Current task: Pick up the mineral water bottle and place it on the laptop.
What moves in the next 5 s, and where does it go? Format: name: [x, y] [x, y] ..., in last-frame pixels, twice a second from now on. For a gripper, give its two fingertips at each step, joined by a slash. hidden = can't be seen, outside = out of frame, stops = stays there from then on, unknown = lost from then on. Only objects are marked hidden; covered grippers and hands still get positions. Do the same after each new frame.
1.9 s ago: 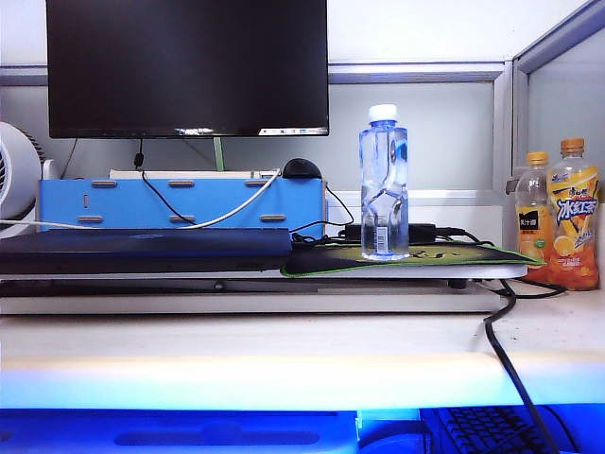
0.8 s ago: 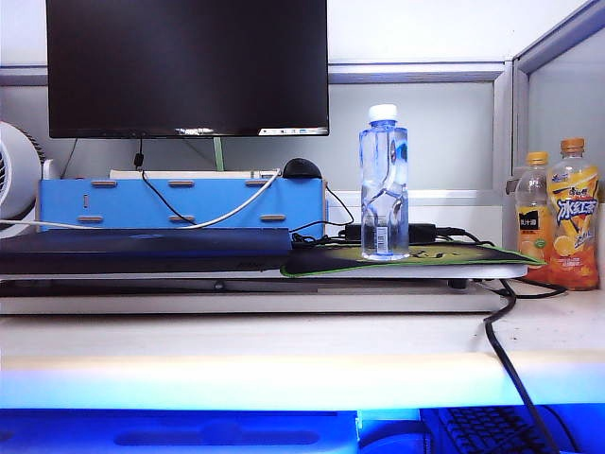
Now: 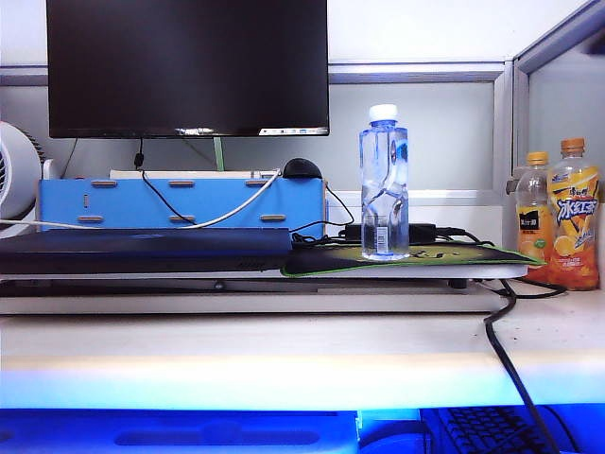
clear mineral water bottle: [384, 185] [384, 185] [384, 185] [384, 185] [384, 185] [377, 170] [347, 104] [248, 122] [187, 150] [194, 165] [192, 165]
robot's right gripper: [589, 43]/[593, 46] [459, 32]/[466, 66] [393, 120]/[459, 121] [355, 174]/[416, 169] [344, 179]/[402, 171] [365, 193]/[396, 187] [327, 119]/[350, 116] [211, 103]/[235, 106] [165, 152]/[190, 153] [172, 168]/[197, 168] [148, 148]/[206, 148]

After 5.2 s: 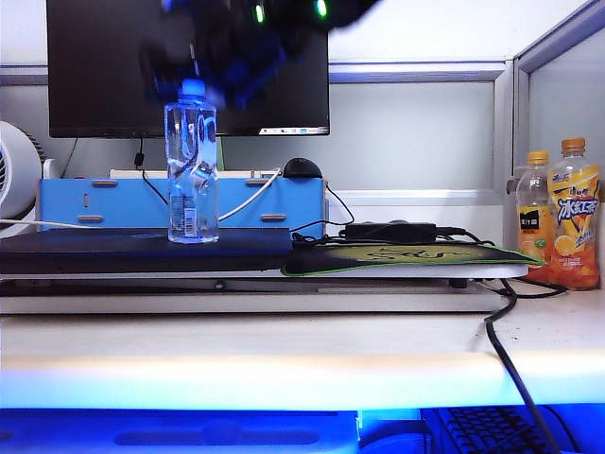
robot's right gripper: [142, 102]/[201, 106] outside outside outside outside outside outside outside outside outside outside

